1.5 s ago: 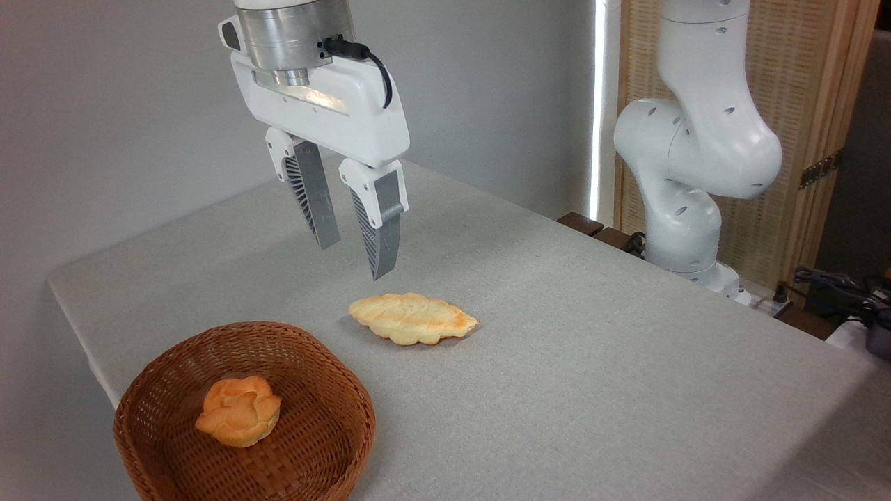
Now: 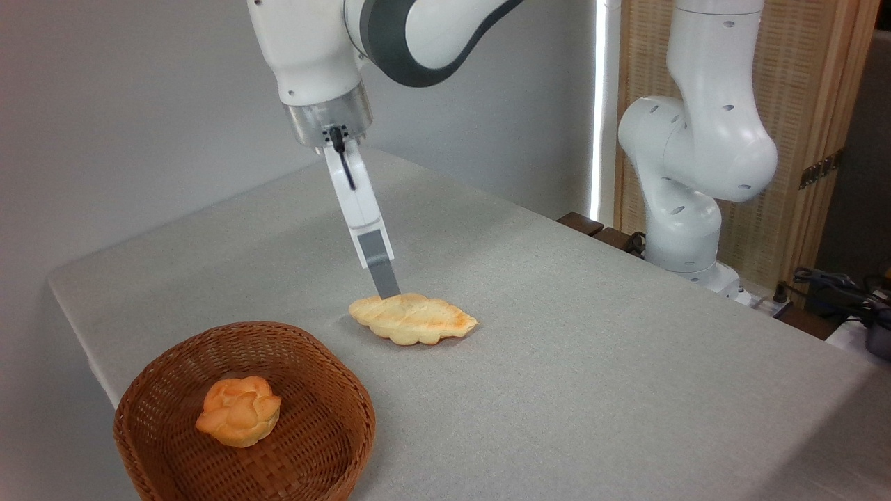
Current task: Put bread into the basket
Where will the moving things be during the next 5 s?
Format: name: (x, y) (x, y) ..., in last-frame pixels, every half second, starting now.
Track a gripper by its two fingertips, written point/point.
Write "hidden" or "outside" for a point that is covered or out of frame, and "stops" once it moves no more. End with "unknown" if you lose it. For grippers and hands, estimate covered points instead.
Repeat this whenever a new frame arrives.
long pale braided bread: (412, 319) (412, 319) (411, 320) (412, 319) (414, 321) (411, 319) (368, 276) (260, 299) (210, 323) (208, 321) (216, 351)
white gripper with grey fingers: (391, 296)/(394, 264) (403, 324)/(413, 282) (409, 337)/(420, 294) (409, 341)/(423, 299) (411, 337)/(422, 303) (411, 327)/(418, 305) (374, 281)/(376, 260) (284, 299)/(267, 280) (237, 324)/(217, 302) (239, 329)/(211, 296) (241, 333)/(207, 297)

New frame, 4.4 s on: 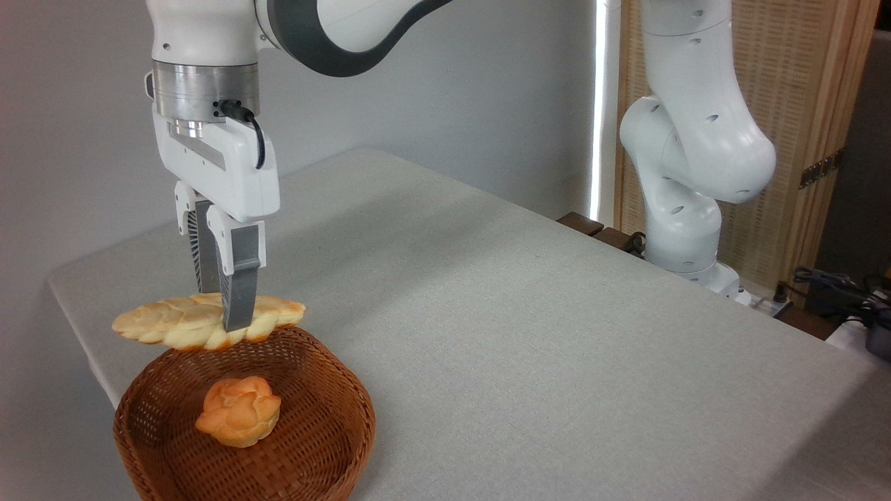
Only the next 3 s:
long pale braided bread: (207, 320) (210, 324) (239, 459) stops
white gripper with grey fingers: (238, 328)/(212, 296) (241, 333)/(207, 296) (242, 335)/(205, 299) (315, 292)/(264, 263) (365, 274)/(318, 245) (369, 272)/(321, 242) (372, 269)/(323, 240)

